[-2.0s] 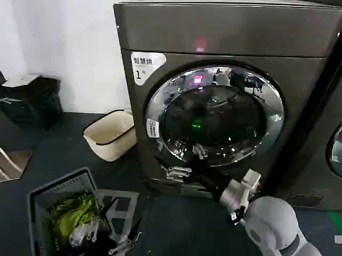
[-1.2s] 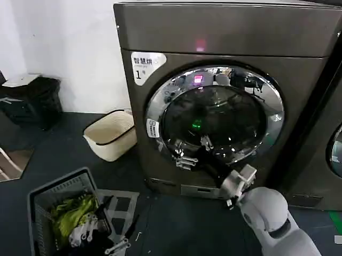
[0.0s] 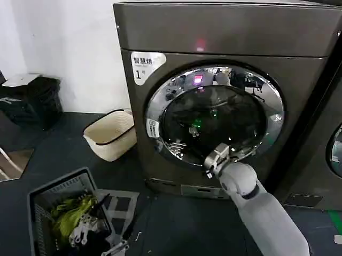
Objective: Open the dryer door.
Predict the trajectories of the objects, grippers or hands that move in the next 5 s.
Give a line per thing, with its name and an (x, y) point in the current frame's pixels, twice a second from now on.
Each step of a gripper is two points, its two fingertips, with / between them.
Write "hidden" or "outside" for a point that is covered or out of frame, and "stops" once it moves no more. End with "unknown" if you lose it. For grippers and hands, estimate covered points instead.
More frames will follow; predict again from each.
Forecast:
round chrome-rimmed dryer door: (215, 116) (215, 116) (213, 116) (214, 118) (213, 122) (213, 130) (218, 143) (225, 155) (227, 156) (229, 157) (239, 164)
left gripper: (110, 193)/(137, 213) (107, 193)/(135, 213) (107, 193)/(134, 213) (106, 192)/(134, 213) (102, 190)/(131, 207) (90, 179)/(118, 193) (86, 160)/(112, 177) (103, 150)/(124, 169) (132, 141)/(148, 164) (174, 145)/(190, 173) (197, 146)/(213, 178)
right gripper: (158, 138)/(181, 123) (152, 132)/(172, 121) (147, 133)/(165, 120) (144, 140)/(162, 124) (147, 153)/(162, 133) (160, 176)/(165, 147) (170, 205)/(171, 164) (191, 238)/(188, 185) (220, 218)/(212, 180) (255, 215)/(258, 180) outside

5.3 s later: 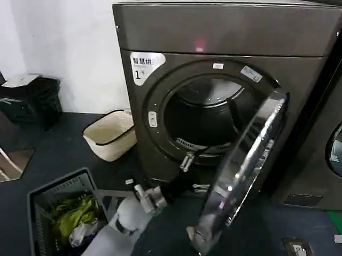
round chrome-rimmed dryer door: (245, 167) (276, 174) (307, 180) (327, 178) (332, 177) stops
left gripper: (211, 147)/(227, 180) (243, 152)/(260, 185) (275, 157)/(293, 189) (288, 156)/(305, 187) (274, 157)/(286, 182) (274, 166)/(287, 190) (276, 148)/(293, 179) (191, 153)/(203, 178) (132, 153)/(146, 168) (110, 172)/(122, 179) (97, 194)/(105, 196)

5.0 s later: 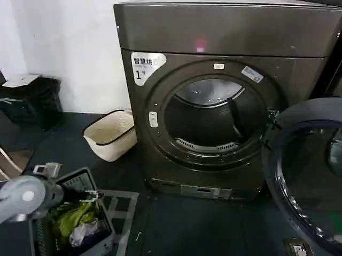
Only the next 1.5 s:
left gripper: (97, 194)/(105, 196) (94, 201)/(103, 205) (92, 208)/(101, 215) (90, 214)/(99, 224)

